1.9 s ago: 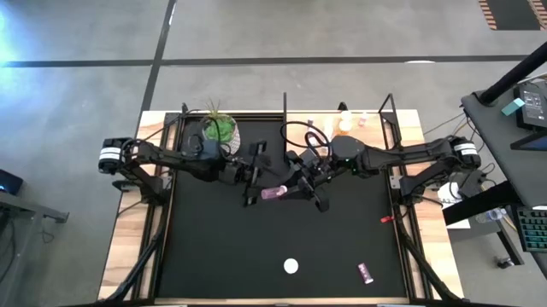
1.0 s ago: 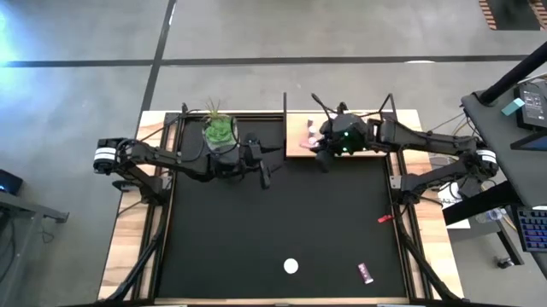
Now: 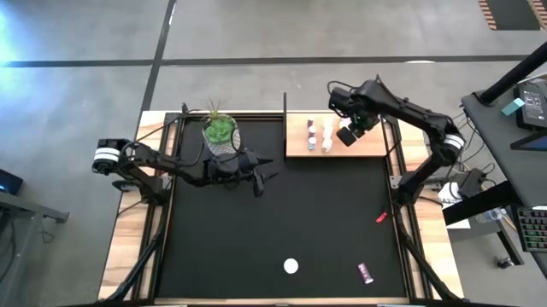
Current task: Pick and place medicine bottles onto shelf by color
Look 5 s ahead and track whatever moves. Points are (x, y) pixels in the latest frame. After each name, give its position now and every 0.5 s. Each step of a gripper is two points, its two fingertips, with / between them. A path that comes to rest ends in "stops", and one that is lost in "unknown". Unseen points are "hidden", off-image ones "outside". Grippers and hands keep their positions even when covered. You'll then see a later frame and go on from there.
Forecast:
right gripper: (354, 123)/(352, 130) (358, 124)/(356, 132) (362, 125)/(361, 133) (366, 125)/(364, 134) stops

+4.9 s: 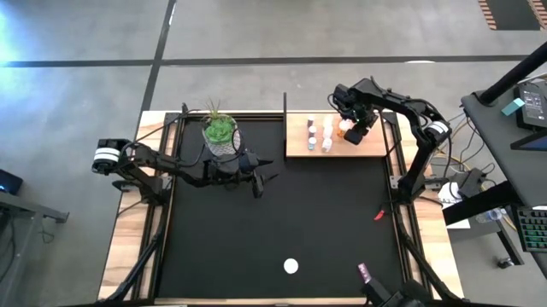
left gripper: (273, 161)/(279, 174) (273, 161)/(279, 174) (273, 161)/(279, 174) (273, 161)/(279, 174) (273, 161)/(279, 174) (273, 161)/(279, 174) (273, 161)/(279, 174) (274, 163)/(279, 176) (275, 166)/(279, 180) (275, 170)/(279, 183) (281, 188)/(282, 202)
right gripper: (367, 125)/(365, 133) (368, 126)/(366, 134) (368, 126)/(367, 135) (368, 126)/(367, 135) (369, 125)/(366, 135) (370, 123)/(366, 135) (371, 121)/(366, 135) (365, 135)/(361, 151) (355, 159)/(354, 177) (344, 183)/(346, 204) (351, 230)/(349, 248)

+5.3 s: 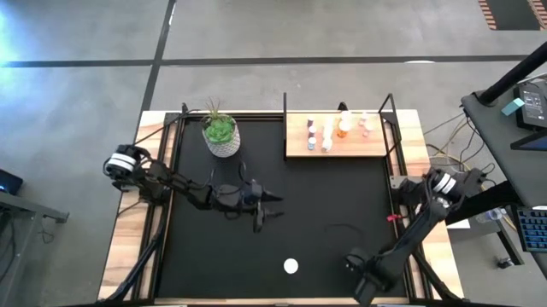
pink medicine bottle: hidden hidden hidden hidden hidden hidden hidden (314, 255) (313, 254) (315, 234) (311, 210)
left gripper: (285, 199)/(285, 213) (285, 204)/(285, 218) (285, 205)/(285, 220) (286, 226)/(283, 240) (299, 244)/(294, 259) (309, 247)/(304, 262) (310, 248)/(306, 261) (311, 250)/(308, 258) (311, 250)/(309, 258) (312, 229)/(311, 239) (306, 207)/(308, 216)
right gripper: (355, 258)/(350, 275) (362, 267)/(356, 282) (365, 269)/(358, 279) (350, 268)/(345, 276) (323, 257)/(322, 266) (312, 249)/(312, 259) (313, 249)/(313, 258) (314, 250)/(315, 259) (312, 244)/(315, 261) (317, 218)/(320, 237) (322, 200)/(326, 220)

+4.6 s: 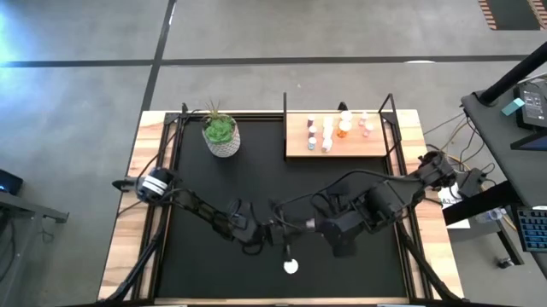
pink medicine bottle: (314, 224) (311, 206) (311, 200) (312, 202) (312, 199) (315, 193) (309, 167) hidden hidden hidden (367, 154)
left gripper: (311, 221)/(311, 230) (305, 204)/(308, 213) (303, 198)/(307, 207) (304, 200)/(307, 209) (303, 198)/(307, 208) (302, 193)/(308, 207) (291, 186)/(301, 200) (291, 186)/(300, 201) (289, 187)/(297, 203) (286, 182)/(297, 197) (283, 178)/(296, 191)
right gripper: (319, 213)/(322, 232) (322, 197)/(327, 217) (320, 191)/(325, 210) (315, 194)/(320, 208) (316, 194)/(319, 203) (319, 188)/(320, 198) (312, 163)/(312, 172) (309, 157)/(309, 165) (330, 152)/(330, 160) (345, 151)/(349, 158) (360, 151)/(368, 156)

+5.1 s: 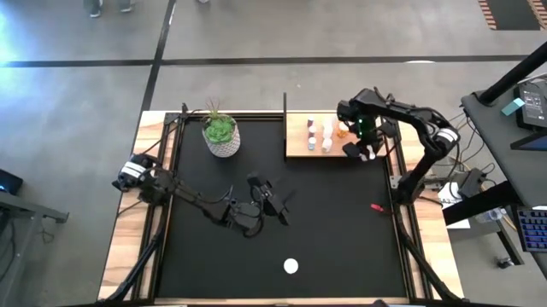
pink medicine bottle: (367, 154) (370, 148) (363, 133) (347, 160) (332, 177) (324, 177) (325, 176) (324, 171) (321, 167) stops
left gripper: (283, 177)/(296, 190) (284, 168)/(296, 181) (285, 159)/(296, 175) (312, 166)/(309, 187) (320, 167)/(323, 185) (321, 169)/(324, 184) (322, 172)/(324, 181) (319, 169)/(323, 177) (315, 166)/(319, 174) stops
right gripper: (363, 151)/(372, 155) (367, 147)/(376, 148) (359, 131)/(368, 132) (347, 155)/(352, 163) (336, 172)/(339, 181) (329, 172)/(331, 180) (330, 167)/(334, 177) (332, 150)/(339, 166) (328, 147)/(338, 163) (324, 148)/(336, 163) (327, 138)/(328, 153)

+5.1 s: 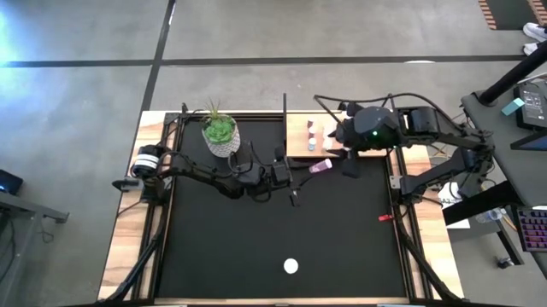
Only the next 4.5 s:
pink medicine bottle: (320, 166) (320, 164) (321, 163) (322, 163) (322, 163) (323, 165) (323, 164) (324, 163) (334, 154) hidden
left gripper: (313, 165)/(317, 173) (312, 163)/(316, 171) (313, 162)/(317, 170) (314, 162)/(318, 170) (315, 162)/(319, 170) (315, 164)/(320, 171) (315, 163)/(320, 171) (315, 159)/(320, 172) (310, 151)/(317, 168) (307, 155)/(315, 171)
right gripper: (327, 136)/(326, 151) (326, 143)/(329, 162) (325, 147)/(329, 164) (324, 151)/(330, 167) (324, 155)/(330, 169) (327, 158)/(332, 167) (327, 157)/(332, 166) (328, 156)/(333, 165) (339, 146)/(342, 155) (347, 133)/(349, 142)

